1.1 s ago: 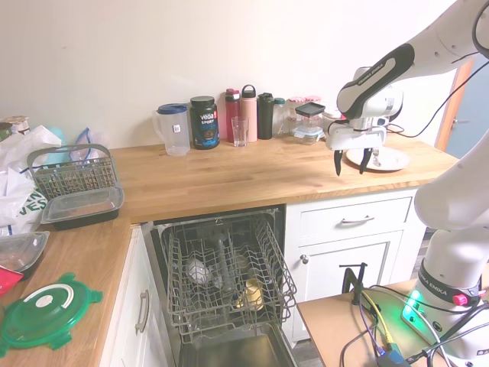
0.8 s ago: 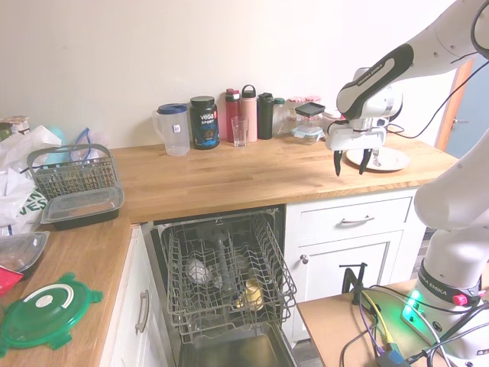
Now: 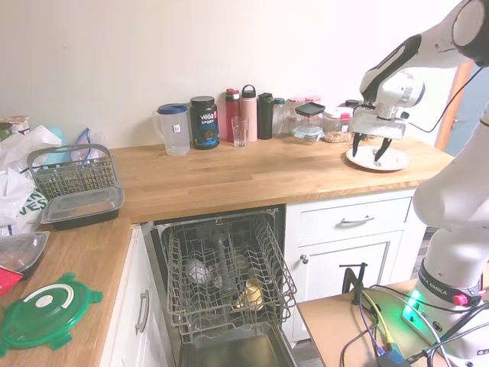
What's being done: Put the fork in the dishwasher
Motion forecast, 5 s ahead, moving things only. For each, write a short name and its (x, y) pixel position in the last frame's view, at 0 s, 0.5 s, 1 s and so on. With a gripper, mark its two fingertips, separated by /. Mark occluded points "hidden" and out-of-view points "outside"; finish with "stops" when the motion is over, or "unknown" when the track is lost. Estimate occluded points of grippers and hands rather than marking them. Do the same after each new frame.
silver fork: (376, 157) (376, 157) (376, 157) (376, 157) (374, 157) (372, 157) (377, 142) (347, 167) (303, 207) (262, 246) (242, 272)
robot gripper: (354, 157)/(375, 161) (358, 154)/(379, 159) (362, 156)/(382, 161) (365, 157)/(382, 160) (368, 158)/(378, 160) (370, 159)/(375, 161) (374, 143)/(378, 145) (343, 164)/(347, 165) (299, 199)/(303, 199) (256, 234)/(261, 233) (236, 261)/(242, 259)

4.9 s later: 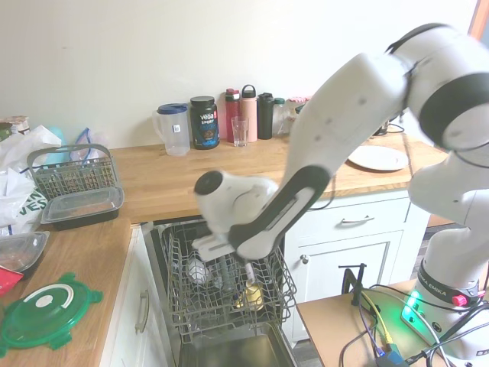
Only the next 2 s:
silver fork: (248, 267) (202, 303) stops
robot gripper: (241, 259)/(246, 258) (196, 274)/(214, 267) (203, 275)/(225, 271) (239, 267)/(262, 267) (272, 254)/(296, 255)

